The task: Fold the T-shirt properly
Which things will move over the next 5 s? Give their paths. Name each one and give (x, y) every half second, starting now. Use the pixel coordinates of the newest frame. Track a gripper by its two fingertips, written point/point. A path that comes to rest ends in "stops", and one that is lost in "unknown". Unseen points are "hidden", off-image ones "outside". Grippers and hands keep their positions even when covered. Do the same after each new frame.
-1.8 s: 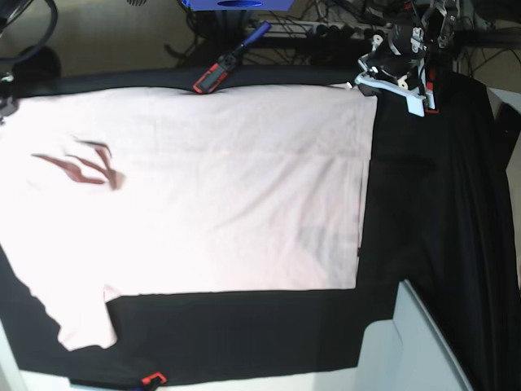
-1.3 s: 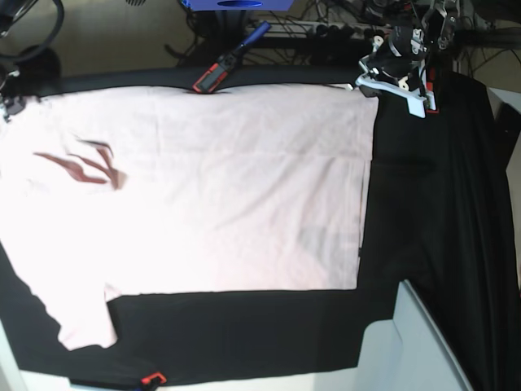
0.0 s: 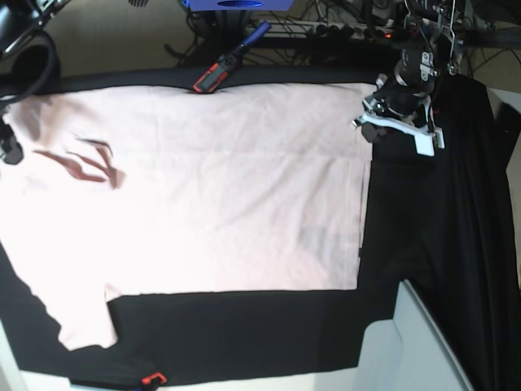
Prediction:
robot's left gripper: (359, 131)/(359, 132) (359, 131)/(358, 131) (358, 131)/(358, 131) (358, 131)/(358, 131) (358, 131)/(358, 131) (359, 131)/(359, 131) (359, 129)/(359, 130) (343, 142)/(343, 142) (363, 188)/(353, 191) (374, 224)/(359, 230) (356, 194)/(341, 198)
robot's right gripper: (20, 160)/(16, 154) (54, 157)/(52, 150) (59, 164)/(57, 157) (54, 167)/(53, 163) (71, 193)/(71, 193) (85, 223)/(84, 222) (50, 246)/(42, 238) (6, 214)/(5, 214) (18, 247)/(11, 246) (50, 273)/(14, 264) (9, 229)/outside

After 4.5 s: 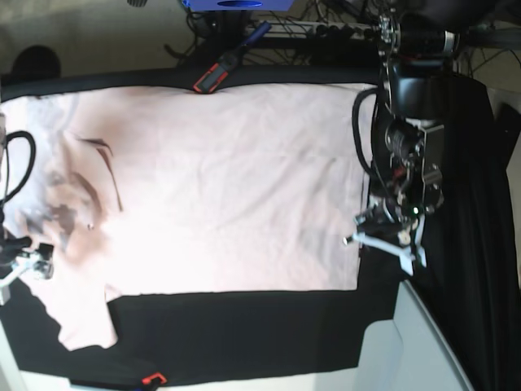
robot's left gripper: (374, 224)/(359, 230) (356, 194)/(341, 198) (362, 207)/(346, 210) (342, 242)/(326, 242) (363, 221)/(347, 222) (391, 246)/(375, 251) (377, 269)/(362, 276) (352, 271)/(329, 276) (380, 248)/(358, 252) (364, 262)/(341, 259) (370, 254)/(348, 253)
robot's right gripper: (50, 273)/(14, 264) (9, 229)/outside (20, 231)/outside (39, 257)/(2, 245) (14, 258)/outside (7, 243)/outside (21, 224)/outside (22, 252)/outside (46, 286)/(7, 272) (32, 279)/outside (11, 246)/outside

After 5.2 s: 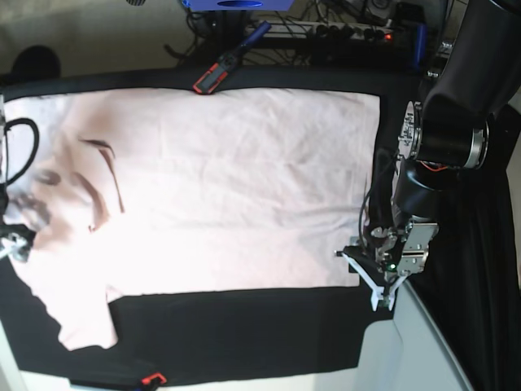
pale pink T-shirt: (173, 196) (173, 196) (173, 196) (173, 196) (173, 196) (173, 197) (171, 199) (167, 196) (166, 186) (166, 179) (168, 175)
robot's left gripper: (377, 252)/(355, 251) (373, 242)/(351, 241) (369, 241)/(347, 242) (368, 242)/(346, 246) (360, 237)/(356, 238) (357, 240)/(356, 241) (344, 266)/(343, 266) (359, 251)/(359, 251) (360, 231)/(360, 231) (355, 185)/(354, 185) (368, 159)/(368, 159)
robot's right gripper: (21, 254)/outside (64, 260)/(26, 245) (71, 243)/(33, 227) (76, 242)/(43, 229) (76, 241)/(50, 231) (66, 241)/(65, 241) (50, 258)/(49, 257) (48, 254)/(48, 254) (26, 250)/(25, 250) (21, 207)/(20, 207) (18, 181)/(18, 181)

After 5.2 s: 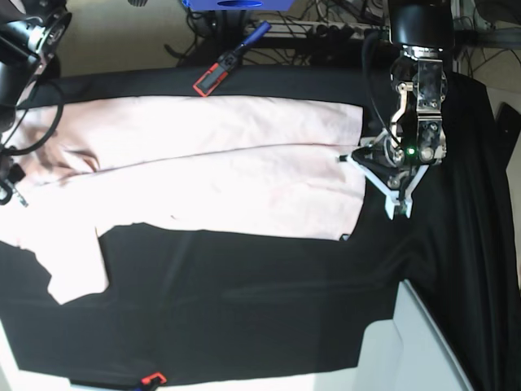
robot's left gripper: (375, 157)/(365, 158) (387, 205)/(346, 208) (379, 205)/(337, 208) (379, 199)/(337, 201) (377, 188)/(336, 190) (377, 189)/(336, 191) (377, 189)/(336, 191) (377, 188)/(336, 191) (376, 185)/(335, 187) (377, 186)/(336, 188) (375, 181)/(335, 183)
robot's right gripper: (18, 179)/(12, 171) (8, 242)/(0, 236) (80, 256)/(61, 261) (122, 260)/(83, 273) (113, 253)/(101, 255) (104, 257)/(104, 257) (110, 264)/(76, 265) (98, 245)/(85, 245) (97, 252)/(95, 253) (94, 257)/(92, 257) (92, 258)/(91, 258)

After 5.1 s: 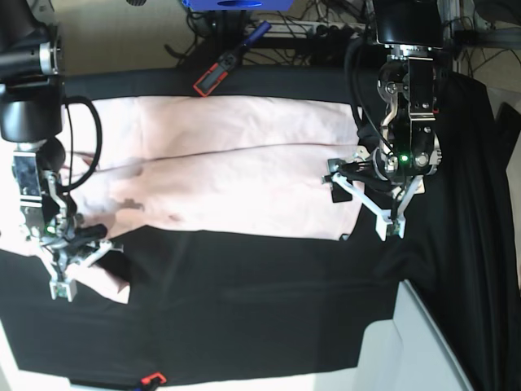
robot's right gripper: (92, 260)/(90, 259) (81, 239)/(80, 239) (80, 196)/(79, 196) (92, 163)/(85, 159) (85, 208)/(76, 205) (101, 246)/(89, 243) (127, 231)/(109, 227) (110, 235)/(110, 235) (114, 230)/(114, 230) (93, 232)/(93, 232) (59, 224)/(59, 224)

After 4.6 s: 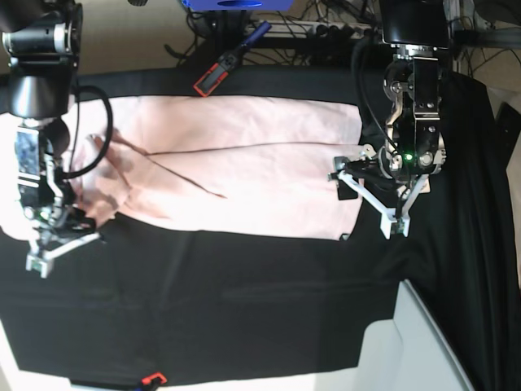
robot's right gripper: (76, 233)/(75, 233) (73, 228)/(62, 223) (108, 229)/(86, 221) (110, 225)/(89, 217) (115, 222)/(94, 215) (101, 225)/(99, 224) (65, 211)/(63, 209) (47, 168)/(45, 167) (45, 142)/(44, 140) (55, 123)/(54, 121) (76, 149)/(75, 147)

